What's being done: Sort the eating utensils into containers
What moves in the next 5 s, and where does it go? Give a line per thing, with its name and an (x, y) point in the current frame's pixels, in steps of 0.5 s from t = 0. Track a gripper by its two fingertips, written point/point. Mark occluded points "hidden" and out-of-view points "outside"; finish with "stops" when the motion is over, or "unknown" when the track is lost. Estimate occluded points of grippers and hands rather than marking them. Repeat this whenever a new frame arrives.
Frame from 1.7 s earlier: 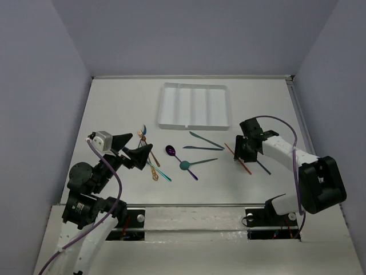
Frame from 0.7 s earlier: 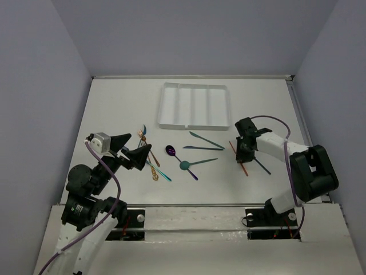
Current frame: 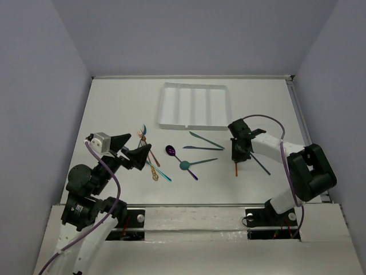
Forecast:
orange chopstick: (236, 157) (215, 129) (194, 102) (183, 97) (184, 103) (186, 109) stops
dark blue chopstick: (256, 159) (256, 159) (256, 159) (256, 159) (256, 159) (256, 159) (256, 159) (256, 159) (254, 160) (252, 156) (236, 141)
left gripper: (131, 135)/(151, 145) (131, 134)/(152, 144) (132, 134)/(152, 143) (132, 134)/(152, 143) (132, 134)/(153, 144) (133, 136)/(153, 148) (132, 140)/(150, 156) (130, 143)/(148, 159) (131, 142)/(149, 158) (133, 141)/(152, 156) (133, 139)/(153, 152)
right gripper: (234, 161)/(237, 162) (213, 134)/(216, 135) (192, 107)/(195, 108) (181, 102)/(184, 104) (183, 106)/(187, 107) (205, 120)/(214, 122) (244, 145)/(256, 149) (250, 161)/(263, 163) (251, 161)/(258, 162) (250, 159)/(253, 160) (235, 143)/(237, 144)

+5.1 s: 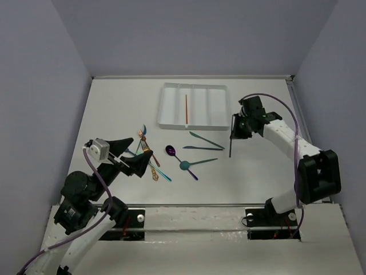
dark blue chopstick: (231, 136) (192, 99) (187, 99) (182, 106) (180, 109) stops
teal spoon: (196, 163) (196, 163) (196, 163) (196, 163) (196, 163) (196, 163) (196, 163) (196, 163) (192, 165) (183, 151) (181, 113)
left gripper: (133, 139)/(153, 151) (124, 135)/(146, 138) (120, 133)/(143, 135) (119, 133)/(142, 134) (117, 132)/(140, 134) stops
right gripper: (230, 137)/(232, 139) (190, 100)/(193, 102) (186, 101)/(188, 102) (182, 104)/(189, 106) (188, 113)/(197, 116) (197, 149)/(205, 152) (190, 156)/(201, 165) (186, 156)/(199, 167) (186, 160)/(194, 167) (180, 149)/(184, 152) (180, 113)/(183, 116)

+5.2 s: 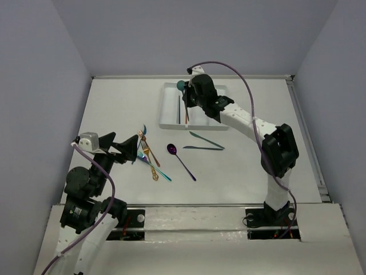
teal spoon: (184, 99) (204, 93) (197, 104) stops
shiny purple spoon: (180, 160) (180, 160) (180, 160) (180, 160) (180, 160) (180, 160) (179, 159) (197, 107) (200, 98) (202, 101) (203, 103)
right gripper: (183, 99)/(185, 101) (202, 93)/(205, 96) (196, 100)/(203, 102) (190, 128)/(198, 133) (178, 163)/(184, 173) (177, 162)/(182, 170) (177, 160)/(180, 164) (197, 112)/(199, 115) (199, 101)/(202, 103) (197, 100)/(204, 103) (196, 123)/(204, 127)

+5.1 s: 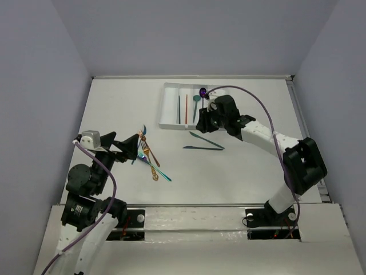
dark blue knife: (202, 148) (202, 148) (202, 148) (202, 150) (200, 152) (198, 155) (189, 149) (173, 129) (166, 103) stops
right gripper: (196, 128)/(204, 133) (201, 144)/(208, 148) (200, 143)/(207, 151) (199, 147)/(205, 152) (197, 151)/(201, 155) (196, 154)/(199, 158) (188, 149)/(191, 153) (172, 129)/(175, 133) (165, 103)/(168, 107) (167, 99)/(174, 106) (189, 117)/(195, 121)

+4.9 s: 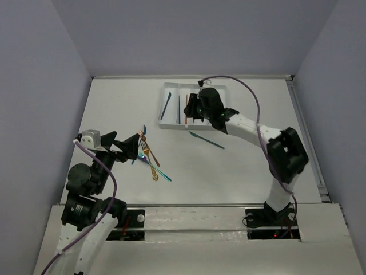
teal knife: (206, 140) (206, 140) (206, 140) (201, 144) (189, 158) (157, 119) (171, 92) (169, 104) stops
right gripper: (184, 112)/(189, 117) (207, 137)/(217, 137) (207, 143)/(216, 142) (199, 146)/(203, 149) (190, 159)/(193, 162) (158, 123)/(161, 127) (170, 96)/(172, 99) (164, 100)/(172, 105) (160, 125)/(168, 133) (146, 161)/(156, 174) (137, 156)/(145, 166)

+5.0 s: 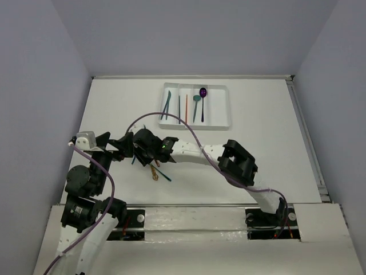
dark blue fork: hidden hidden hidden (138, 125) (192, 99) (215, 98) (219, 99) (217, 102) (216, 106) stops
right gripper: (137, 156)/(145, 166) (138, 158)/(146, 167) (140, 157)/(145, 162) (146, 136)/(149, 140) (194, 116)/(197, 119) (215, 115)/(217, 117) (218, 114)/(221, 116) (216, 113)/(221, 116) (200, 124)/(210, 127) (159, 162)/(169, 171) (143, 169)/(154, 181)

